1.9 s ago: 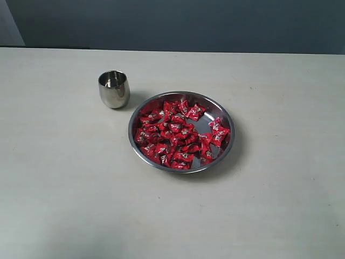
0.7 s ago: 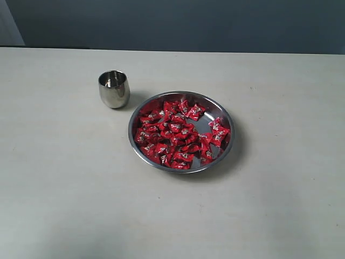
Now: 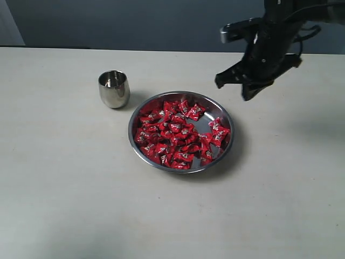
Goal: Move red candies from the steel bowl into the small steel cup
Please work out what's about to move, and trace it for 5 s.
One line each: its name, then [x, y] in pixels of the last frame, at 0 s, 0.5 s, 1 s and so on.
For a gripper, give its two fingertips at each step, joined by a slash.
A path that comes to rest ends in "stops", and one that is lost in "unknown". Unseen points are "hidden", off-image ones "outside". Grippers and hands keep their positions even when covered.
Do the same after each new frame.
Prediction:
robot's right gripper: [241, 97]/[242, 97] [166, 122]/[181, 115] [171, 131]/[185, 124] [174, 135]/[187, 128] [181, 128]/[182, 127] [179, 117]/[180, 117] [175, 135]/[188, 128] [184, 139]/[193, 133] [188, 132]/[188, 132] [177, 119]/[178, 118] [172, 123]/[184, 118]

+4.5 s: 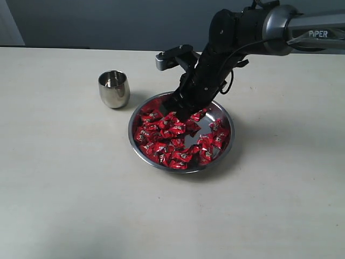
red wrapped candy: [167, 116] [167, 116] [167, 116] [165, 115] [148, 97] [117, 65] [114, 74] [112, 82] stops
robot's right gripper: [177, 119]/[178, 118] [172, 123]/[184, 118] [163, 116]/[175, 112] [169, 118]/[170, 118] [159, 90]/[160, 90] [114, 58]/[114, 58] [110, 68]/[110, 68] [103, 72]/[116, 69] [149, 92]/[161, 85] [163, 122]/[176, 115] [166, 119]/[178, 112]

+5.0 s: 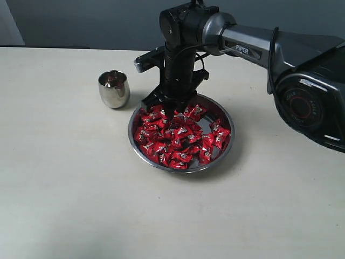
red wrapped candy: [177, 120] [175, 121] [153, 104] [131, 87] [114, 75] [113, 80] [112, 83] stops
robot's right gripper: [166, 119]/[178, 112] [168, 124]/[175, 120] [168, 103]/[168, 103] [118, 63]/[118, 63] [115, 71]/[115, 71] [108, 73]/[119, 72] [161, 97]/[172, 91] [162, 119]/[172, 113] [158, 124]/[168, 119] [159, 121]/[169, 116] [167, 122]/[167, 122]

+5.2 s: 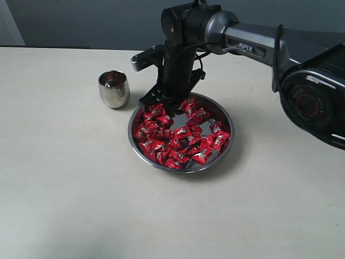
red wrapped candy: [168, 134] [168, 134] [172, 132] [172, 132] [172, 132] hidden hidden [175, 132] stops
red wrapped candy: [164, 121] hidden hidden [161, 121] [161, 121] hidden hidden [158, 125] [160, 122] [161, 121] hidden
robot's right gripper: [167, 116]/[167, 116] [153, 131]/[168, 122] [162, 126]/[162, 126] [159, 119]/[165, 116] [157, 126]/[171, 118] [168, 143]/[182, 134] [165, 143]/[179, 135] [165, 137]/[173, 132] [156, 104]/[156, 104] [159, 134]/[173, 125] [170, 135]/[170, 135]

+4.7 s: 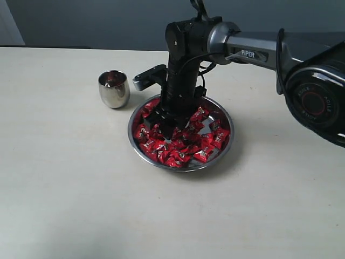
robot's right gripper: [163, 140]/[177, 131] [166, 120]/[166, 120] [161, 127]/[173, 120] [161, 136]/[174, 128] [161, 136]/[173, 128] [160, 136]/[173, 127] [160, 136]/[172, 128] [162, 137]/[169, 133] [158, 121]/[165, 116] [123, 71]/[131, 69] [111, 59]/[120, 57]

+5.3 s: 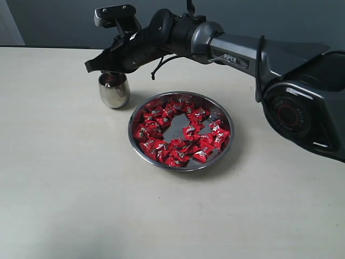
red wrapped candy: [163, 122] [163, 122] [163, 122] [163, 122] [163, 123] [161, 119] [157, 108] [148, 94] [116, 69] [112, 78] [115, 82]
robot's right gripper: [100, 69]/[109, 67] [99, 75]/[112, 72] [126, 85]/[140, 78] [155, 115]/[168, 109] [152, 122]/[166, 116] [156, 130]/[167, 126] [160, 122]/[160, 122] [159, 110]/[159, 110] [117, 69]/[117, 69] [116, 77]/[116, 77] [120, 80]/[133, 76]

